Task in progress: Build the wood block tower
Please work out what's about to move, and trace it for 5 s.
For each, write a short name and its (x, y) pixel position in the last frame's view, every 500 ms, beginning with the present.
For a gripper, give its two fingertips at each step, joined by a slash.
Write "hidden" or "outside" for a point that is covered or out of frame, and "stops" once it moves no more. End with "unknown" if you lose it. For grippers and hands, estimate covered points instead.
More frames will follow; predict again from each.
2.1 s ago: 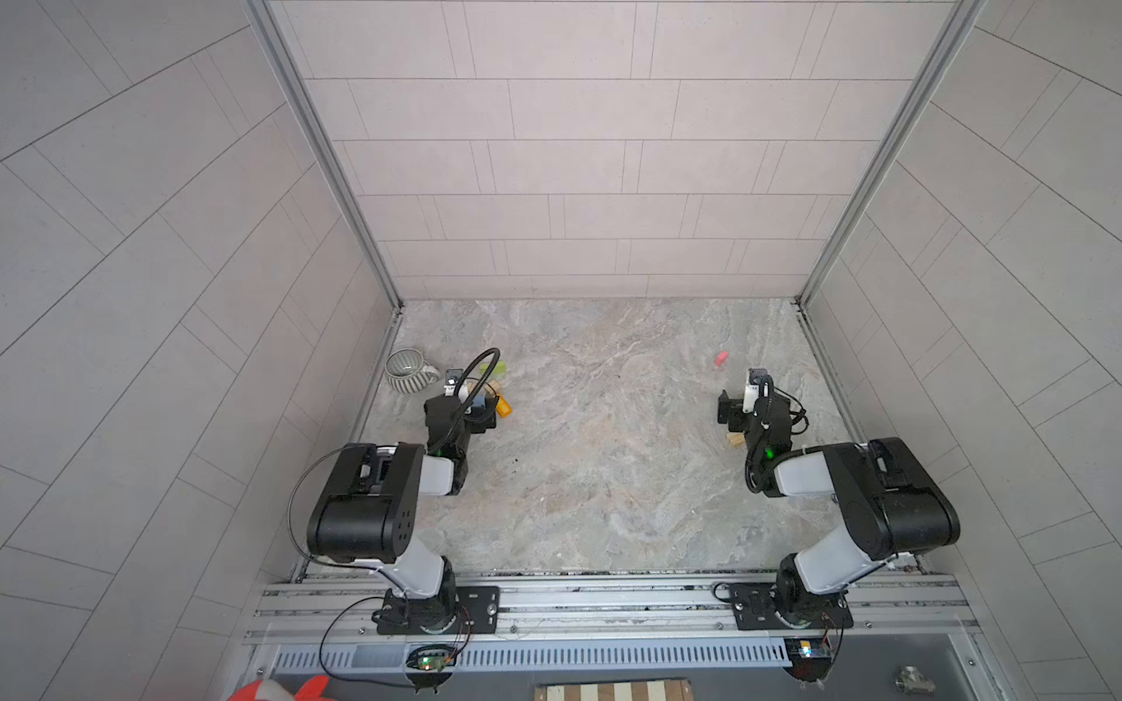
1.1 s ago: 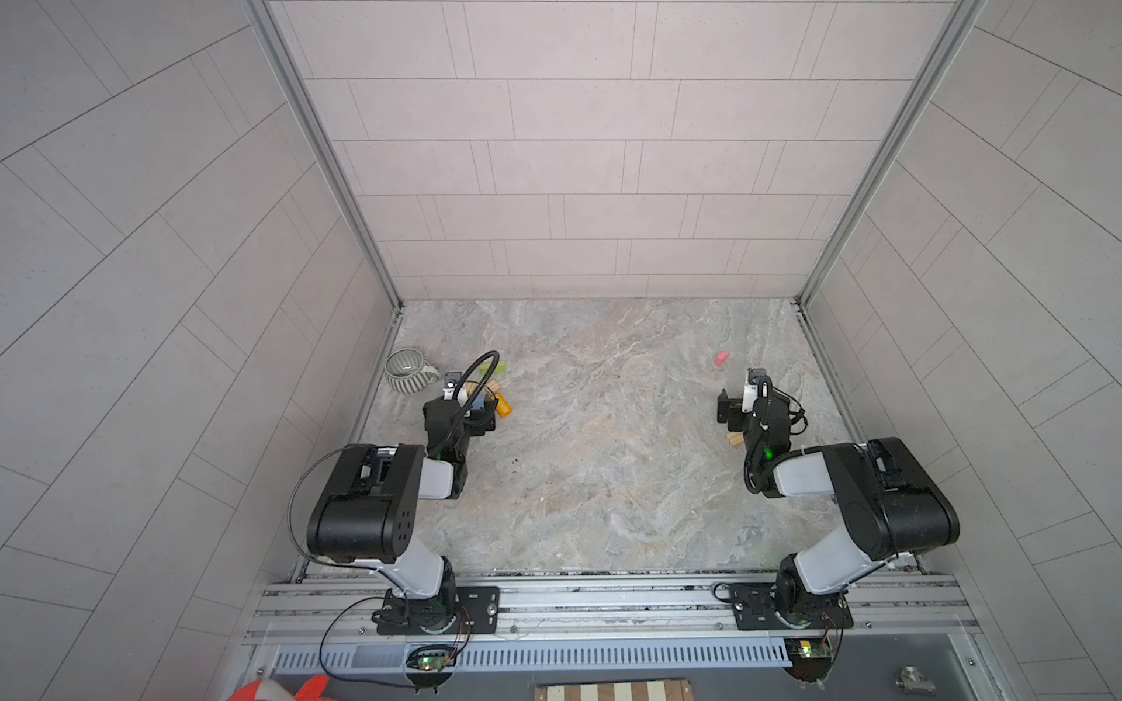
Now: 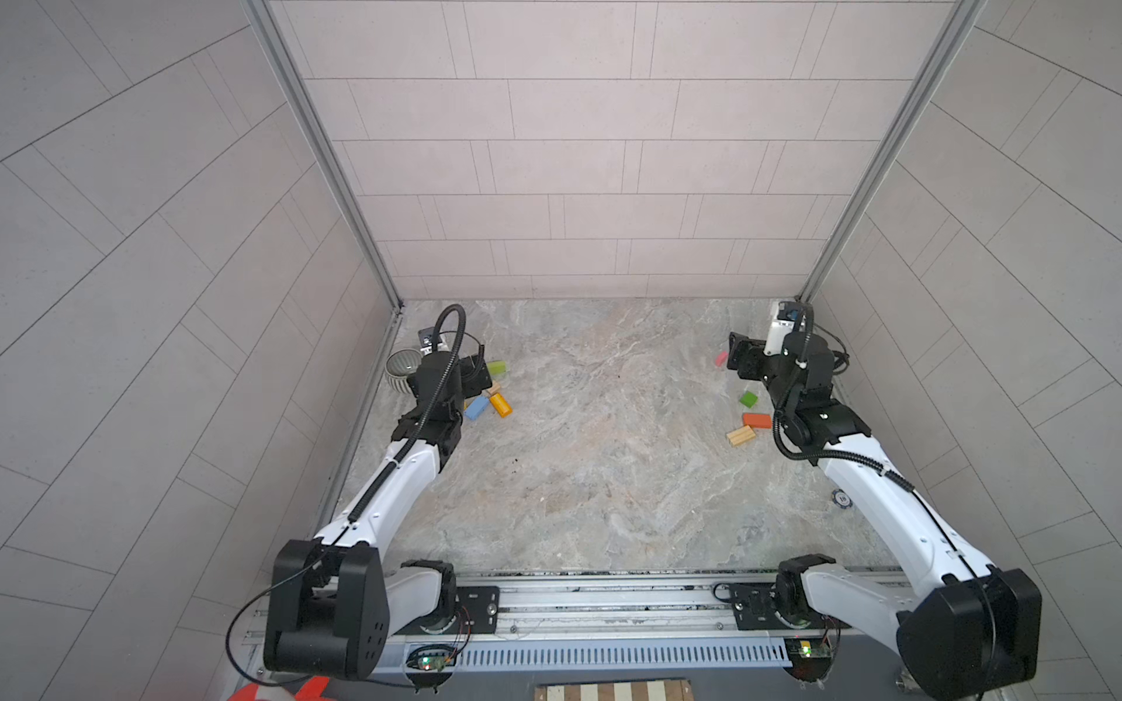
plain wooden cube: (491, 387) (491, 387) (491, 387) (491, 387) (491, 387) (491, 387) (493, 386) (528, 380) (569, 394) (583, 405) (587, 410)
left gripper: (449, 359)/(486, 358) (472, 355)/(503, 353) (479, 367)/(508, 364) (479, 380)/(508, 377) (479, 386)/(505, 382) (482, 387)/(503, 382) (486, 386)/(501, 382) (521, 379)/(536, 377) (560, 392)/(576, 391) (574, 403)/(591, 403) (578, 405)/(600, 405)
right gripper: (731, 340)/(766, 342) (686, 369)/(708, 361) (671, 383)/(689, 372) (667, 390)/(682, 379) (664, 390)/(679, 379) (663, 393)/(678, 380) (663, 393)/(678, 380) (675, 398)/(691, 387) (687, 416)/(703, 404) (694, 417)/(710, 407) (702, 416)/(718, 405)

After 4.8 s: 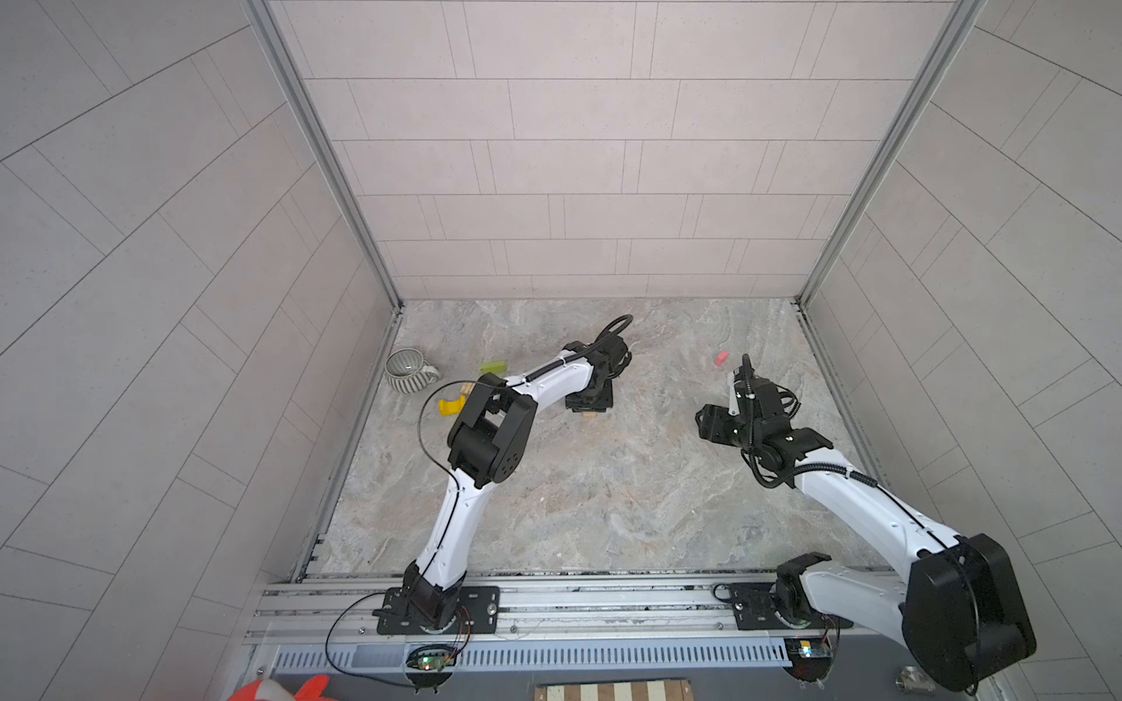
left gripper: (579, 408)/(596, 408) (577, 400)/(605, 400) (553, 417)/(583, 417) (527, 440)/(556, 441) (521, 444)/(549, 447) stops
right gripper: (696, 417)/(712, 407) (711, 413)/(727, 402) (725, 406)/(745, 401) (732, 399)/(758, 406) (735, 396)/(761, 406) stops

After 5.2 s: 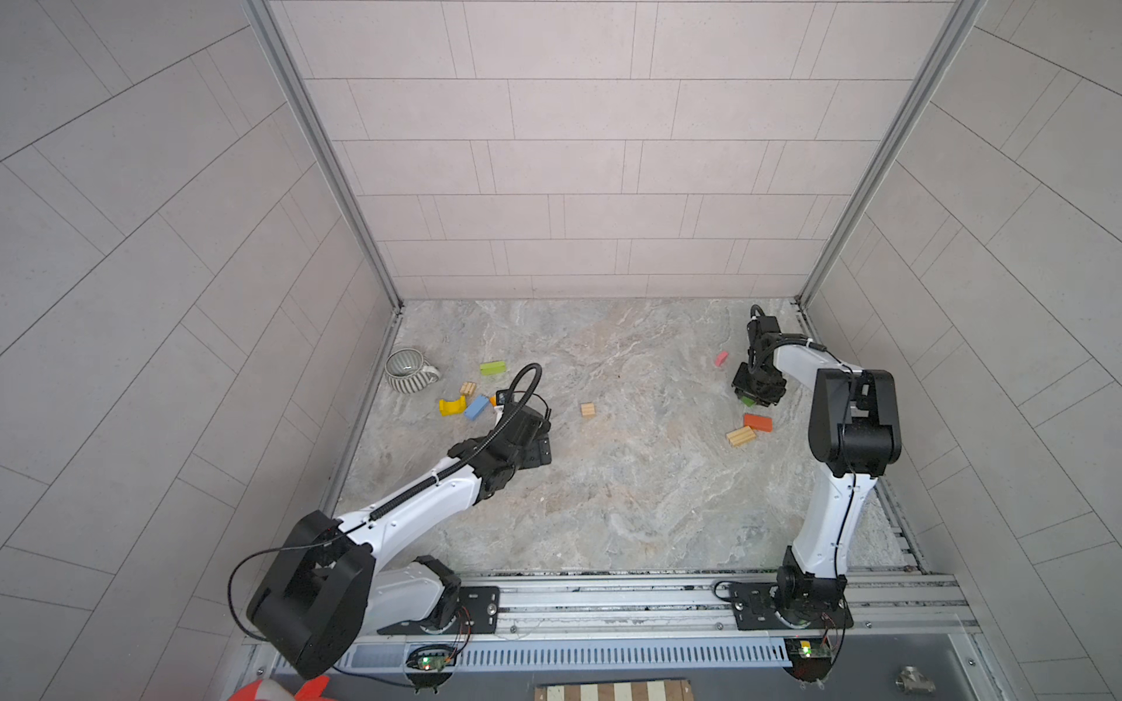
green cube: (749, 400) (728, 387) hidden hidden hidden hidden hidden (607, 407) stops
left gripper: (519, 443)/(547, 447) (515, 443)/(543, 446) (508, 436)/(536, 440) (506, 433)/(534, 438) (505, 435)/(533, 440) (505, 435)/(533, 440) (505, 434)/(533, 439) (514, 424)/(540, 427) (547, 405)/(565, 398) (566, 412)/(575, 410) (576, 414)/(582, 410)
right gripper: (740, 394)/(757, 403) (714, 384)/(732, 391) (650, 387)/(666, 390) (605, 407)/(621, 406) (601, 407)/(617, 405) (598, 408)/(615, 407) (598, 408)/(616, 406) (603, 406)/(622, 402) (625, 395)/(635, 393) (623, 399)/(629, 396) (619, 403)/(625, 400)

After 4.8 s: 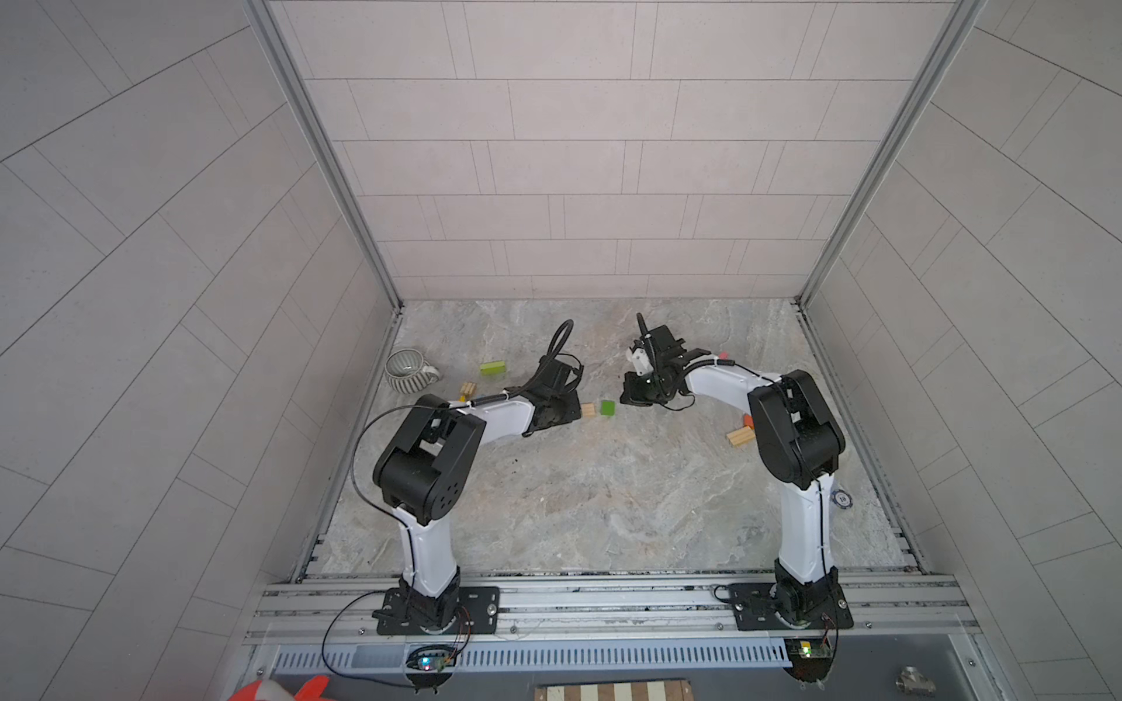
left gripper: (575, 414)/(580, 410) (578, 414)/(583, 410) (581, 414)/(586, 410) (577, 407)/(583, 404) (541, 375)/(557, 373) (499, 354)/(526, 350) (473, 359)/(501, 359) (463, 366)/(491, 366) (456, 373)/(484, 373) (456, 380)/(483, 379) (456, 385)/(480, 383)
right gripper: (621, 401)/(626, 398) (618, 405)/(623, 402) (613, 408)/(619, 404) (618, 404)/(622, 400) (626, 397)/(632, 390) (636, 416)/(641, 409) stops

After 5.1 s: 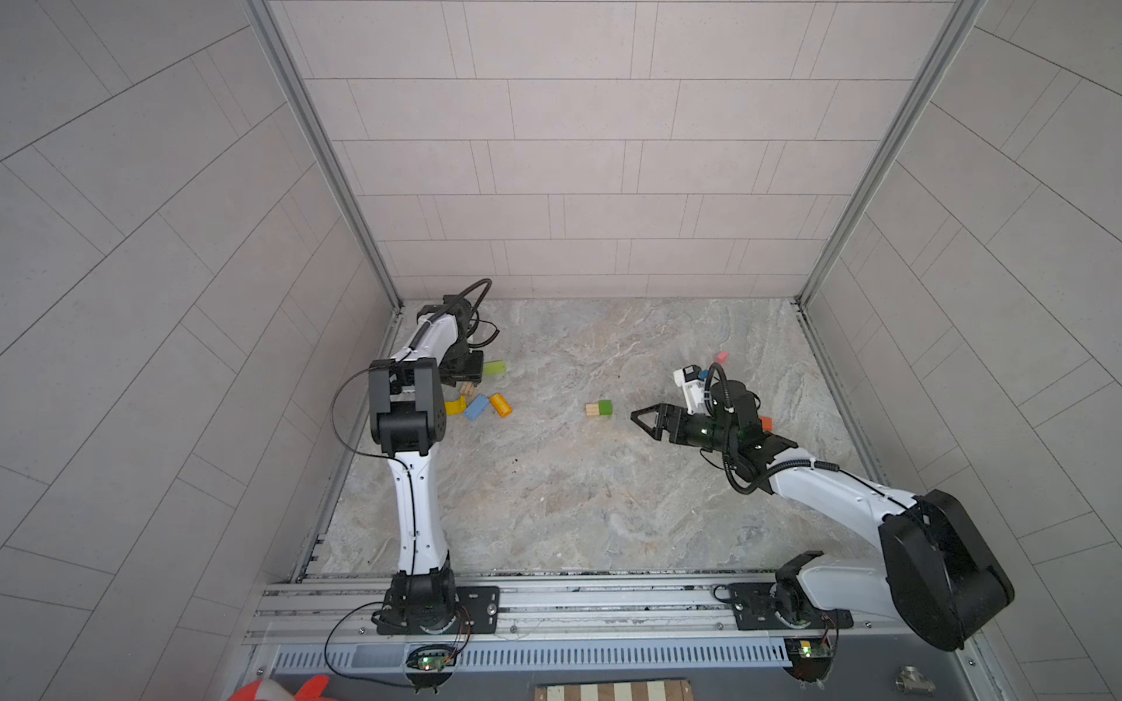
patterned wooden cube: (468, 389) (468, 389) (474, 382) (486, 364) (551, 419) (589, 436) (593, 429) stops
left gripper: (456, 386)/(479, 384) (459, 387)/(477, 386) (465, 380)/(483, 378) (478, 361)/(495, 359) (542, 417)/(560, 415) (580, 436)/(597, 434) (584, 429)/(601, 427) stops
right gripper: (631, 419)/(636, 414) (629, 421)/(635, 414) (629, 421)/(635, 415) (637, 422)/(643, 417) (657, 421)/(666, 413) (669, 416)/(681, 408) stops

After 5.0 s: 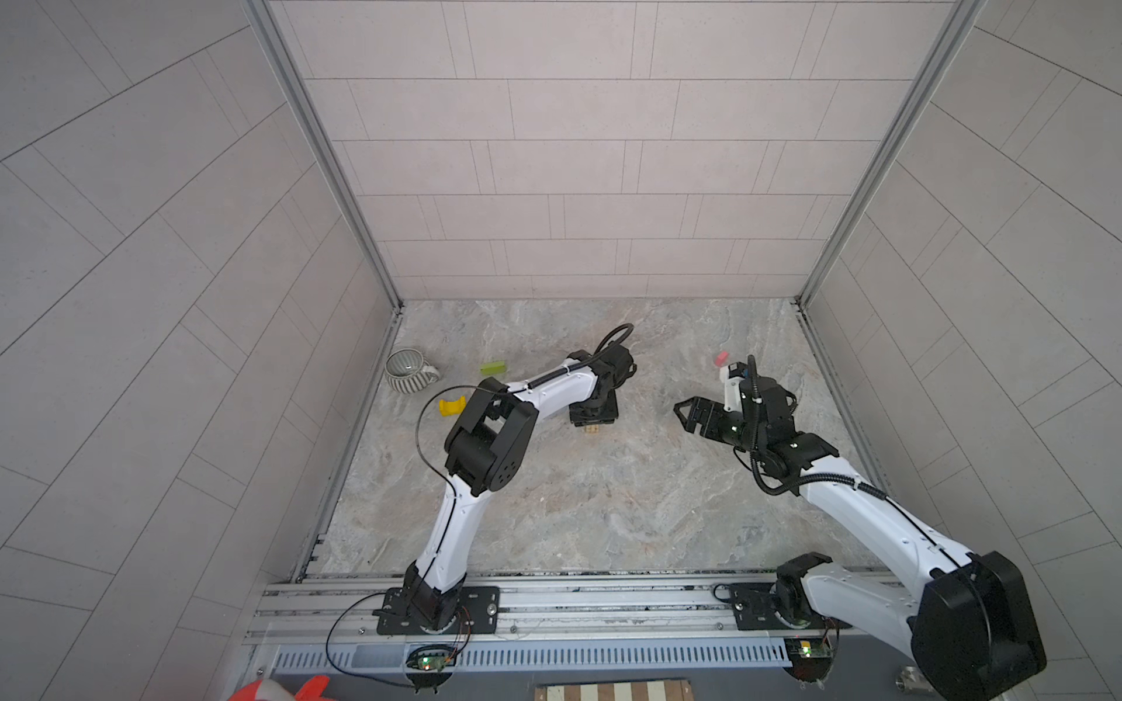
pink block: (721, 358) (721, 358) (721, 358) (721, 358) (721, 358) hidden (721, 358) (720, 358) (716, 362) (711, 370) (701, 377)
left gripper: (584, 424)/(601, 422) (584, 424)/(601, 422) (582, 423)/(603, 421) (576, 419)/(607, 416) (565, 416)/(595, 414) (541, 453)/(571, 453) (546, 458)/(574, 458) (547, 459)/(575, 459) (546, 458)/(574, 458) (543, 454)/(571, 455) (538, 452)/(566, 454)
right gripper: (673, 410)/(684, 403) (673, 410)/(684, 403) (673, 409)/(685, 402) (683, 404)/(696, 394) (709, 380)/(728, 369) (710, 357)/(735, 359) (707, 347)/(734, 358) (709, 347)/(730, 356) (708, 354)/(724, 359) (705, 361)/(719, 367) (698, 366)/(710, 373)

